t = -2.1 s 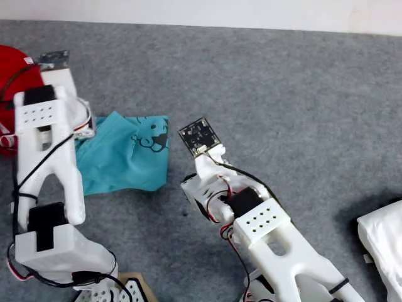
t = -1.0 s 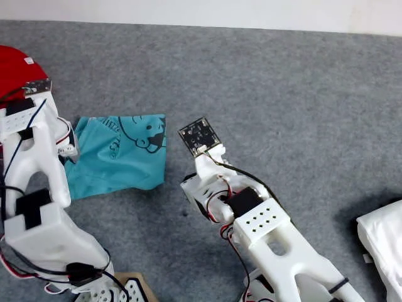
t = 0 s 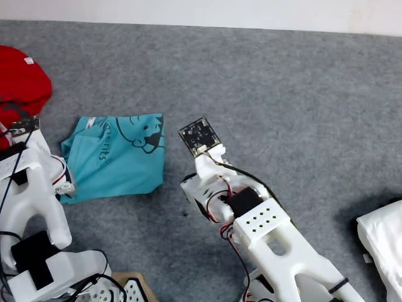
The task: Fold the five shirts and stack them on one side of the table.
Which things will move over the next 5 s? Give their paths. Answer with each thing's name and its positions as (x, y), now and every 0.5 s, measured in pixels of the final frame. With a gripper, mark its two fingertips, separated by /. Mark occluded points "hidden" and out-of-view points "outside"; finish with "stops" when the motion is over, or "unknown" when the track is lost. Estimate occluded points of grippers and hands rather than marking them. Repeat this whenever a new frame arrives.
left gripper: (59, 194)/(67, 192) (68, 157)/(79, 154) (70, 156)/(79, 154) (64, 163)/(73, 160) (61, 162)/(70, 158) (62, 152)/(71, 147) (63, 142)/(72, 137) (66, 138)/(74, 131) (69, 135)/(76, 128) (70, 132)/(78, 125) (69, 131)/(75, 123)
right gripper: (187, 182)/(193, 177) (187, 182)/(193, 177) (187, 182)/(193, 177) (187, 182)/(193, 177) (186, 183)/(193, 178) (184, 185)/(192, 180) (182, 187)/(191, 181) (164, 184)/(172, 178) (142, 179)/(149, 174) (127, 181)/(133, 175) (123, 189)/(129, 184)

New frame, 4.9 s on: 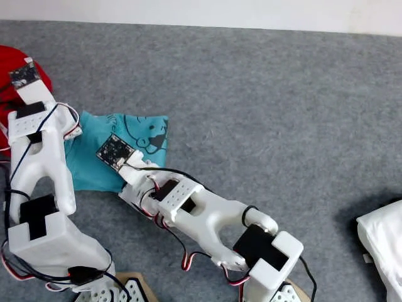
teal shirt: (116, 153) (110, 152) (106, 150) (104, 146) (104, 146) (104, 146) (103, 148) (103, 148) (102, 148) (115, 145) (147, 133)
left gripper: (70, 131)/(77, 124) (62, 127)/(68, 120) (57, 123)/(64, 116) (66, 120)/(78, 111) (61, 147)/(73, 138) (68, 169)/(81, 163) (68, 182)/(82, 179) (68, 182)/(82, 179) (68, 182)/(82, 179) (73, 176)/(87, 172) (78, 160)/(90, 153)
right gripper: (123, 189)/(129, 184) (123, 189)/(129, 184) (123, 190)/(129, 185) (124, 191)/(130, 186) (128, 178)/(135, 172) (140, 157)/(149, 150) (141, 147)/(155, 137) (134, 146)/(148, 138) (131, 144)/(139, 139) (144, 132)/(149, 128) (178, 110)/(183, 107)

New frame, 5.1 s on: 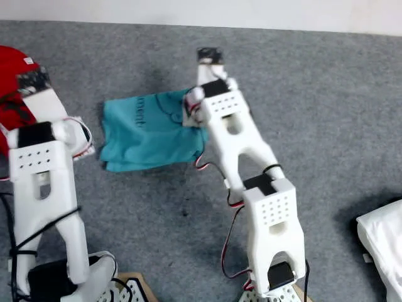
teal shirt: (155, 130) (254, 93) (313, 127) (373, 160) (392, 192) (394, 221) (393, 239) stops
left gripper: (79, 157)/(90, 148) (86, 162)/(97, 154) (89, 161)/(100, 153) (91, 161)/(102, 152) (92, 160)/(103, 152) (92, 160)/(103, 152) (92, 160)/(104, 152) (71, 158)/(82, 150) (44, 155)/(55, 147) (18, 152)/(29, 144) (10, 147)/(22, 137)
right gripper: (186, 105)/(192, 103) (271, 68)/(278, 67) (328, 107)/(334, 108) (386, 146)/(390, 148) outside outside outside outside outside (258, 131)/(269, 130) (252, 133)/(263, 131)

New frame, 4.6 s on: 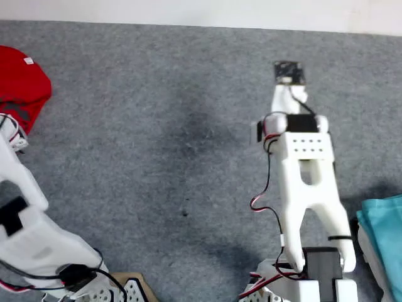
red shirt: (15, 96) (15, 96) (15, 95) (19, 94) (27, 94) (122, 84) (138, 89) (110, 98) (98, 101) (85, 104) (103, 87)
left gripper: (13, 151)/(23, 143) (9, 146)/(21, 135) (8, 137)/(16, 129) (29, 113)/(35, 108) (65, 81)/(72, 76) (115, 42)/(121, 38) (80, 54)/(86, 50) (35, 77)/(41, 72) (23, 83)/(28, 78) (11, 89)/(16, 84) (17, 63)/(23, 58)
right gripper: (258, 131)/(269, 130) (251, 134)/(262, 132) (248, 135)/(259, 133) (242, 143)/(253, 141) (232, 156)/(243, 154) (230, 159)/(241, 157) (217, 161)/(228, 157) (197, 153)/(208, 149) (179, 138)/(187, 134) (161, 123)/(167, 120) (208, 83)/(214, 80)

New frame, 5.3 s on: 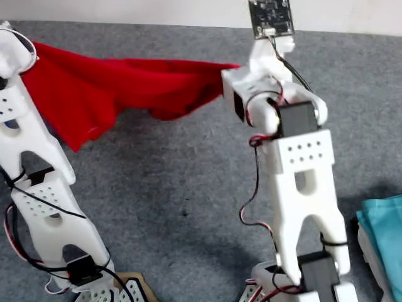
red shirt: (112, 88) (133, 74) (138, 113) (135, 121) (135, 121) (135, 122) (134, 122) (133, 122) (134, 120) (136, 118) (137, 113)
left gripper: (25, 57)/(31, 52) (19, 33)/(24, 28) (46, 67)/(51, 62) (48, 80)/(53, 74) stops
right gripper: (231, 72)/(236, 68) (254, 55)/(266, 52) (229, 100)/(234, 98) (209, 108)/(215, 106) (209, 104)/(222, 101) (209, 118)/(221, 113) (203, 122)/(213, 116) (197, 126)/(206, 119) (202, 115)/(210, 111) (209, 107)/(215, 105) (212, 100)/(218, 97)

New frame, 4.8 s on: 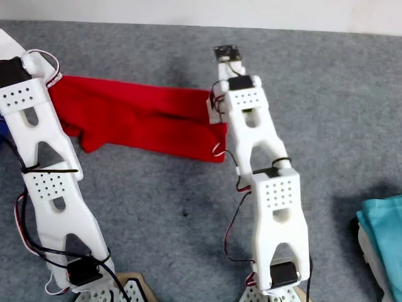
red shirt: (136, 118) (138, 106) (141, 92) (141, 67) (130, 67) (122, 104) (121, 135) (154, 129) (163, 123) (171, 117) (170, 117)
left gripper: (51, 84)/(57, 79) (49, 77)/(54, 71) (42, 66)/(48, 60) (17, 36)/(22, 30) (0, 16)/(3, 9) outside (24, 77)/(30, 71) (75, 64)/(81, 59) (96, 68)/(109, 50) (110, 75)/(128, 51) (102, 96)/(115, 86)
right gripper: (211, 109)/(217, 106) (214, 87)/(220, 84) (223, 66)/(228, 62) (249, 46)/(256, 42) (253, 48)/(261, 43) (239, 90)/(248, 86) (229, 137)/(236, 133) (240, 120)/(246, 116) (248, 118)/(255, 114) (251, 118)/(260, 114) (239, 124)/(250, 120)

